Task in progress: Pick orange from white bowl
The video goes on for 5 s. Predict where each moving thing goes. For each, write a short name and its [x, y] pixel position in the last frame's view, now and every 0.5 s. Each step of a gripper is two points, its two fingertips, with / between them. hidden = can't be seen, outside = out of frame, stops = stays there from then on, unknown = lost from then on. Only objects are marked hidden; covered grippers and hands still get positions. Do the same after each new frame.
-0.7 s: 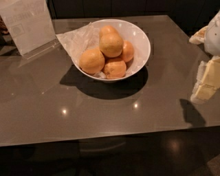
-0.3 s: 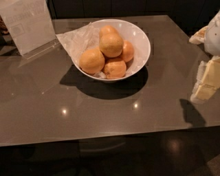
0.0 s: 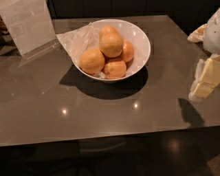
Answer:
white gripper with padded fingers: [193, 99]/[188, 39] [173, 85]/[166, 31] [158, 76]/[147, 25] [148, 70]/[135, 22] [143, 68]/[130, 21] [130, 64]/[117, 24] [125, 64]/[113, 26] [123, 64]/[112, 28] [119, 64]/[110, 30] [116, 62]/[110, 31] [115, 61]/[111, 32]

